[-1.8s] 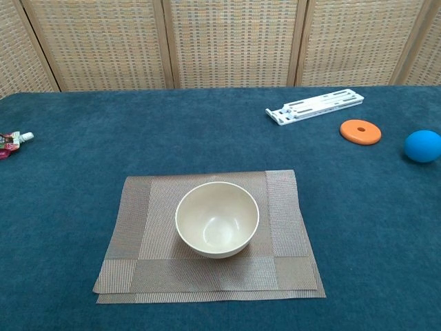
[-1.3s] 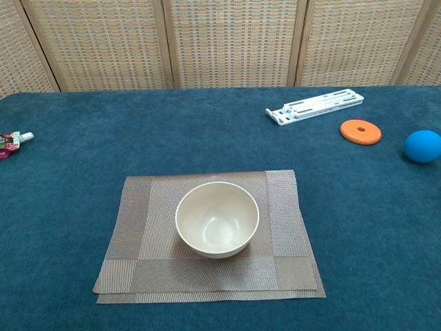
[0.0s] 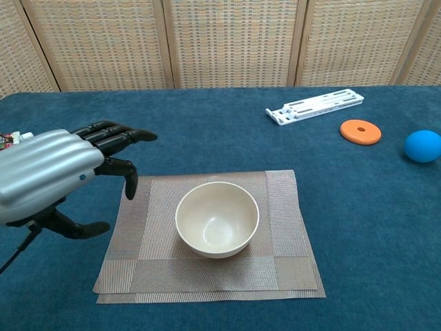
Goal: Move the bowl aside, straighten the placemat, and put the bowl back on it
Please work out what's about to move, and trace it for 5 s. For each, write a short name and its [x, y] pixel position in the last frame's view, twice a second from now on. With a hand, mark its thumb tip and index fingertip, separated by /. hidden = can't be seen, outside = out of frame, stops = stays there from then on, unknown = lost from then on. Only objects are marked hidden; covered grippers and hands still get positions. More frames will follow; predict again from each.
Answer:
cream bowl: [217, 220] [217, 220] [217, 220] [208, 210] [185, 185] [90, 149] [15, 161] [14, 173] [14, 178] stops
left robot hand: [108, 226]/[130, 199] [150, 234]/[168, 214] [174, 239]/[188, 226] [173, 231]/[181, 226] [150, 207]/[154, 205] [61, 174]/[63, 170] [0, 183]/[0, 179] [0, 195]/[4, 169] [8, 205]/[19, 168] [41, 240]/[56, 216] [71, 285]/[87, 268]

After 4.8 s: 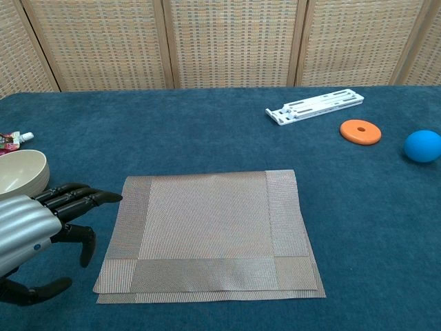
brown woven placemat: [210, 236] [210, 236] [210, 236] [210, 236] [210, 236] [211, 236] [210, 233] [211, 213] [210, 193] [207, 195] [207, 201]
left robot hand: [70, 281]/[84, 266] [72, 290]/[92, 271] [90, 291]/[103, 277] [97, 289]/[104, 282] [95, 281]/[98, 277] [104, 251]/[103, 247] [132, 181]/[129, 178] [148, 120]/[146, 115] [140, 88]/[142, 77] [122, 90]/[132, 53] [110, 103]/[123, 42]

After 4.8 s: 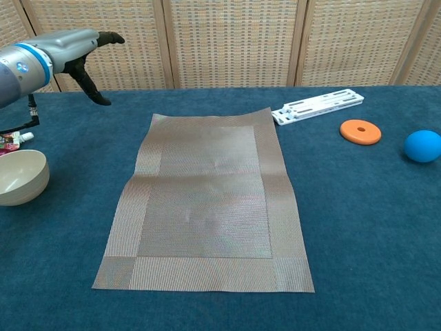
brown woven placemat: [207, 201] [207, 201] [207, 201] [207, 201] [207, 201] [207, 201] [207, 201] [207, 201] [205, 200] [203, 197] [202, 194]
right robot hand: outside outside outside outside [349, 278]/[309, 178] [301, 289]/[269, 192] [299, 294]/[273, 199] [297, 296]/[274, 208] [288, 290]/[266, 205] [278, 278]/[258, 195] [271, 263]/[259, 205]

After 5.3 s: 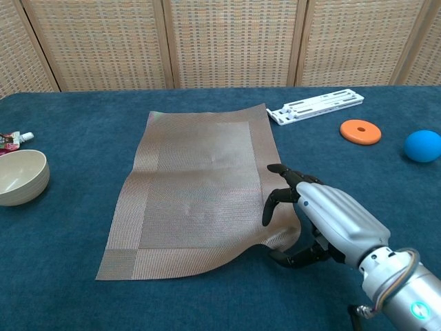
brown woven placemat: [201, 192] [202, 192] [216, 197] [257, 205] [322, 206] [332, 211] stops
left robot hand: outside outside outside outside outside outside outside [40, 144]/[74, 71] [114, 156]/[150, 96] [145, 178]/[182, 125] [170, 184]/[205, 135]
right robot hand: [269, 253]/[265, 225] [271, 241]/[272, 229] [297, 232]/[298, 224] [369, 202]/[368, 194] [440, 161]/[440, 153] outside outside outside outside outside outside

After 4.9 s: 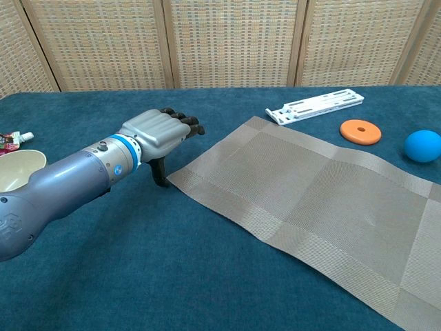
brown woven placemat: [332, 214] [333, 214] [334, 214] [332, 213] [309, 217] [284, 227] [273, 242] [270, 252] [266, 254] stops
left robot hand: [167, 184]/[203, 134] [185, 180]/[217, 145] [194, 175]/[209, 158] [190, 172]/[197, 163] [165, 188]/[170, 181] [140, 222]/[146, 216] [126, 266]/[135, 258] [117, 304]/[137, 290] [89, 311]/[140, 269] [22, 259]/[81, 184] outside

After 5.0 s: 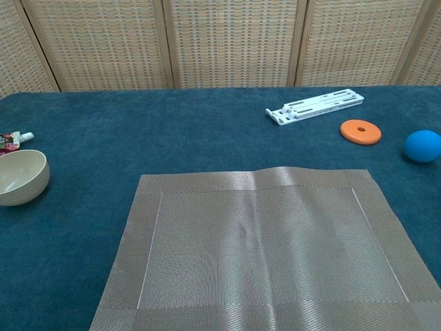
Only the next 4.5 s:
cream bowl: [14, 178] [14, 178] [14, 178] [19, 177] [57, 170] [157, 159] [271, 219] [251, 219] [256, 223] [256, 223]
left robot hand: outside outside [0, 203]/[0, 178] [0, 200]/[0, 196] [26, 193]/[30, 188] [121, 185]/[125, 182] [229, 239]/[234, 237] [207, 259]/[241, 214] [143, 234]/[191, 151] [21, 185]/[52, 85]

